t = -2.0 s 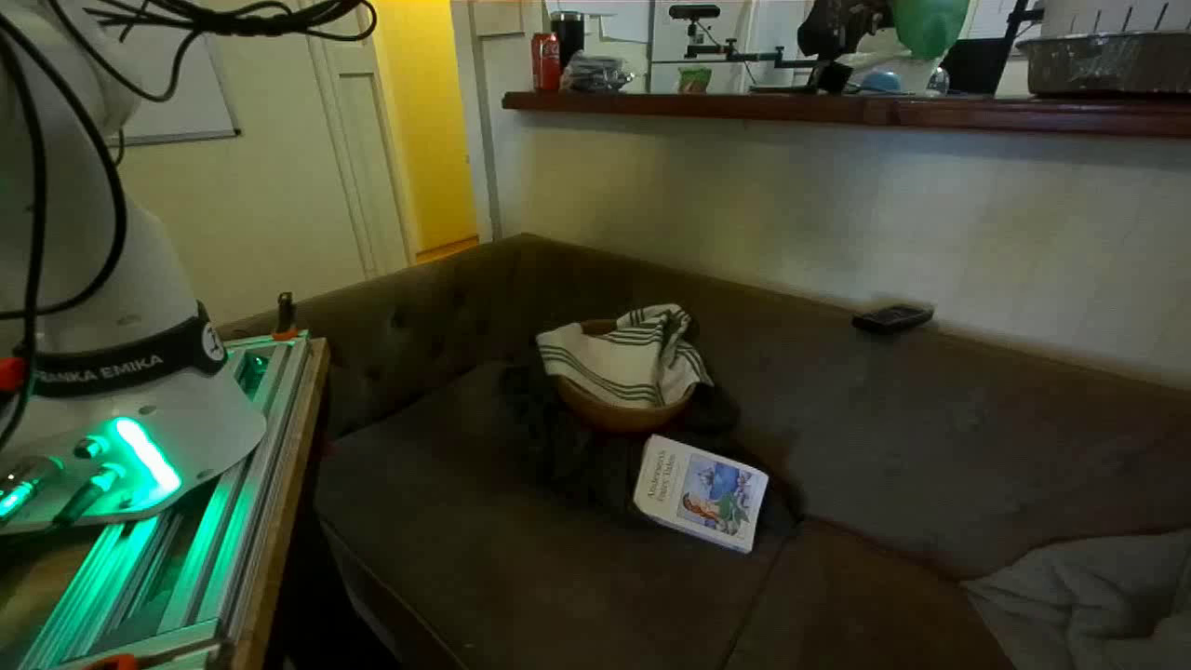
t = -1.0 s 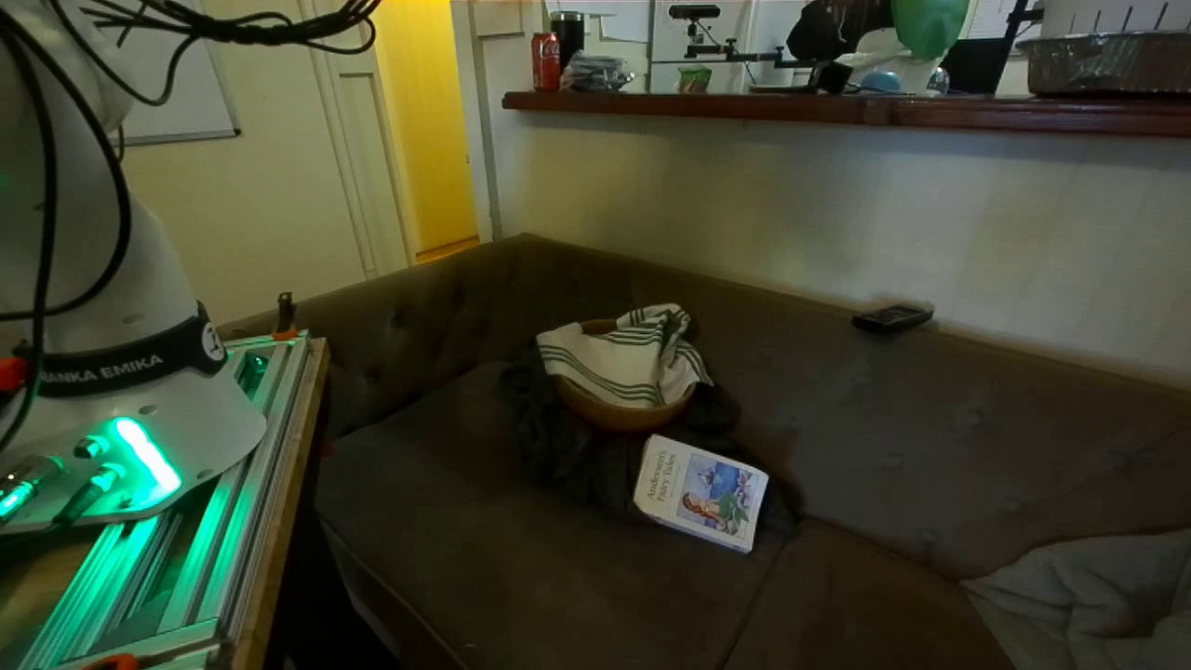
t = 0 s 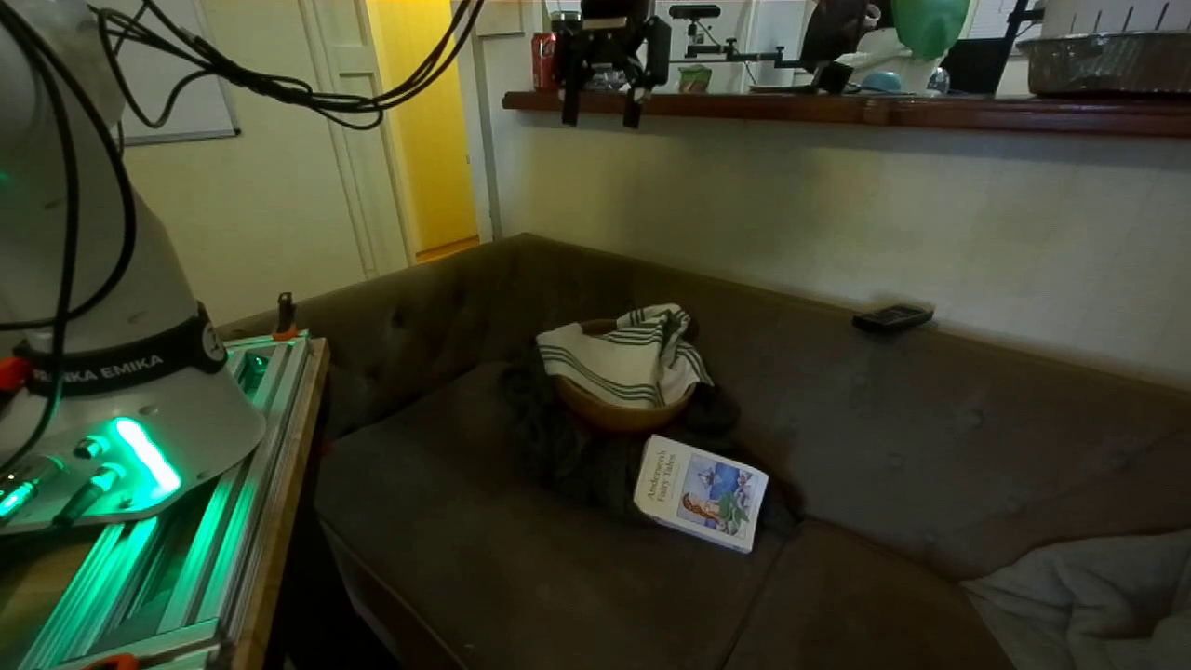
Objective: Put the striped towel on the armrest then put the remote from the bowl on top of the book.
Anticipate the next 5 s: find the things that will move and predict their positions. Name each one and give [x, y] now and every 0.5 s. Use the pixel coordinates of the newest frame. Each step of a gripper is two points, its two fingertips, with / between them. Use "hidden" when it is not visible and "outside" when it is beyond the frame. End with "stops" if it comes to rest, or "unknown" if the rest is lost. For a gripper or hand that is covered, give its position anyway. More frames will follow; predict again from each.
white striped towel: [625, 359] [625, 359] [625, 359] [625, 359] [625, 359] [625, 360] [625, 362] [621, 367] [620, 369] [617, 360] [621, 321]
gripper: [631, 126]/[575, 126] [646, 149]/[590, 147] [645, 282]/[597, 268] [648, 351]/[605, 332] [644, 359]/[603, 339] [661, 361]/[622, 344] [672, 368]/[632, 354] [648, 389]/[619, 378] [638, 386]/[629, 383] [633, 365]/[626, 362] [644, 294]/[638, 291]

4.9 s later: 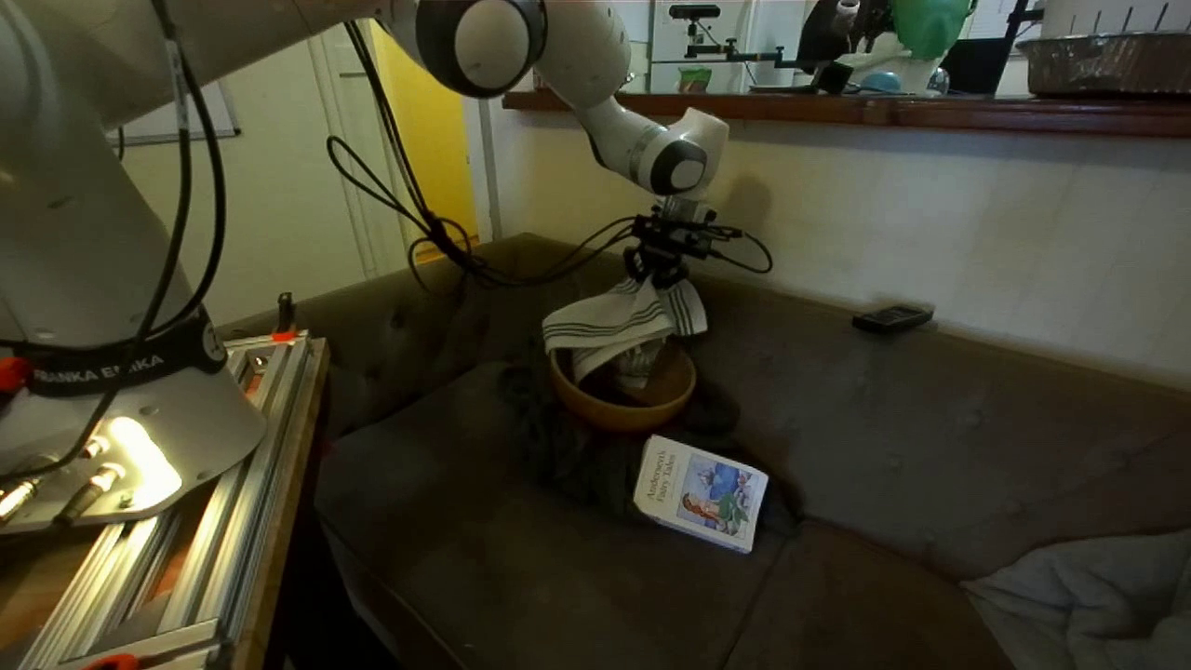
white striped towel: [625, 326] [594, 289] [572, 279] [564, 275] [539, 271] [506, 255] [488, 243] [479, 252] stops
gripper: [646, 303]/[640, 301] [601, 255]/[595, 254] [563, 232]/[557, 232] [563, 239]/[557, 239] [539, 228]/[533, 229] [488, 215]/[483, 216] [458, 215]/[454, 216] [456, 217]/[443, 219] [497, 204]/[469, 204] [516, 202]/[482, 201] [521, 202]/[485, 199]

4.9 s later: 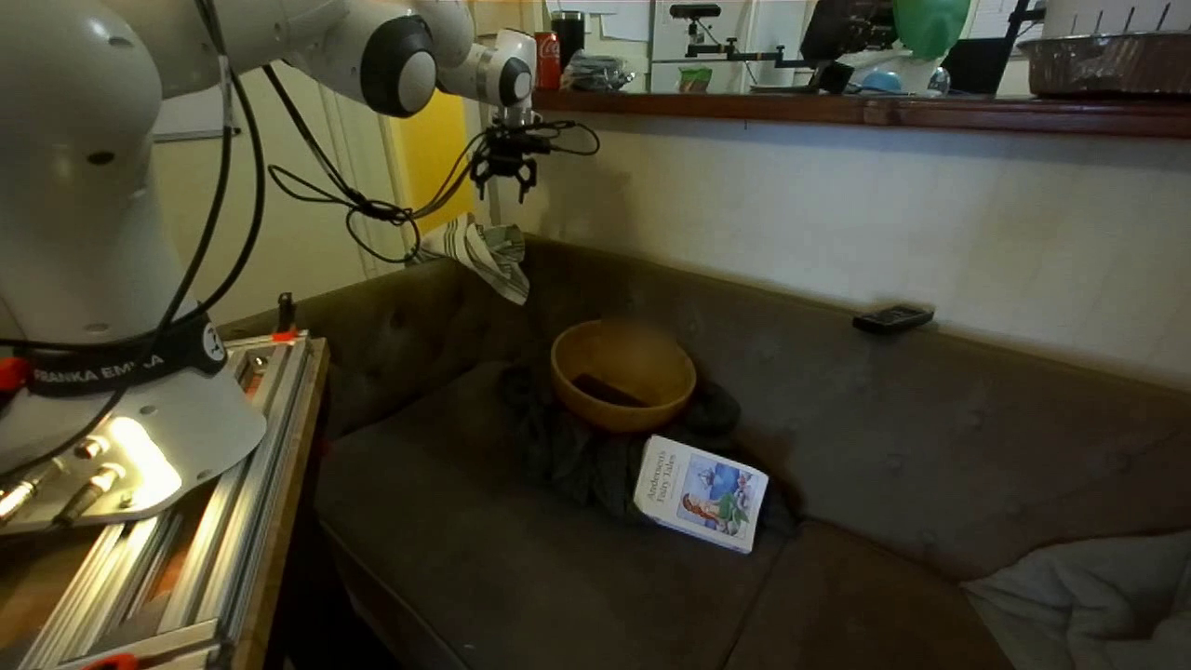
gripper: [520, 202]/[484, 199] [538, 202]/[502, 203] [537, 199]/[502, 199] [543, 197]/[510, 194] [556, 216]/[521, 208] [578, 260]/[547, 245] [595, 304]/[569, 283] [628, 310]/[613, 292] [601, 358]/[604, 343] [600, 368]/[608, 351] [591, 380]/[610, 364]

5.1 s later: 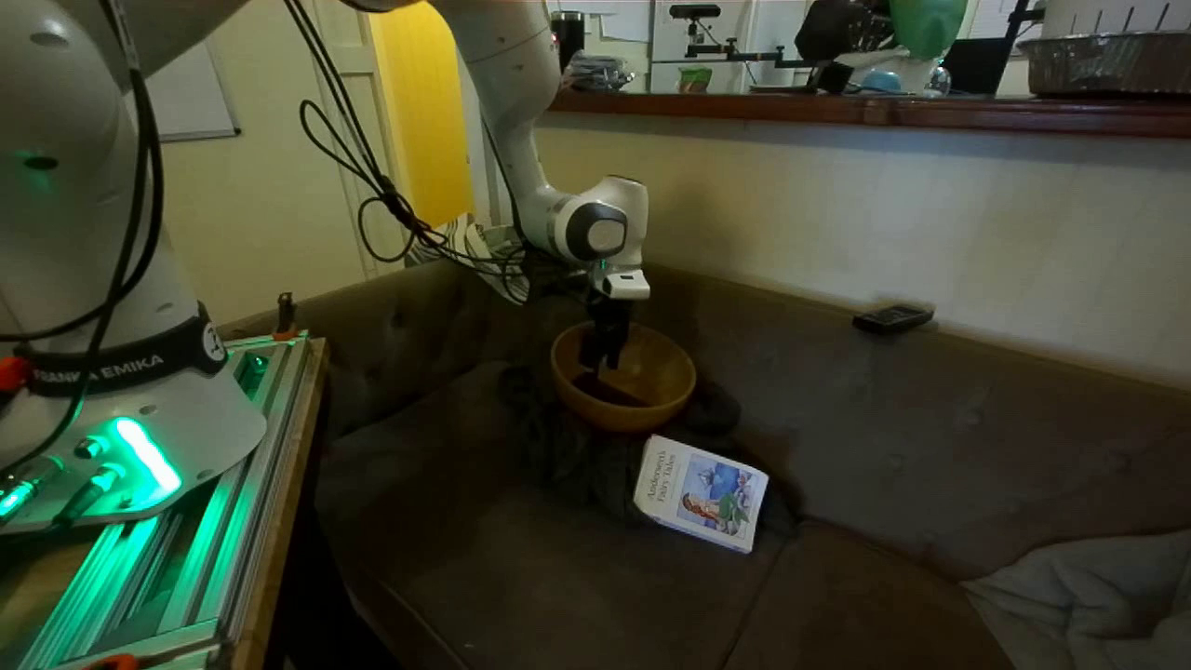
black remote control: [610, 395] [610, 395] [611, 395] [621, 392] [646, 383] [671, 374] [674, 430] [687, 439] [694, 444] [701, 464] [683, 465]
gripper: [592, 383]/[612, 368] [602, 405]/[620, 390] [615, 403]/[625, 394] [618, 401]/[626, 394] [645, 361]/[652, 354] [672, 368]/[679, 359] [681, 441]/[683, 422] [682, 457]/[686, 436] [693, 452]/[695, 432] [709, 479]/[711, 457] [678, 476]/[678, 457]

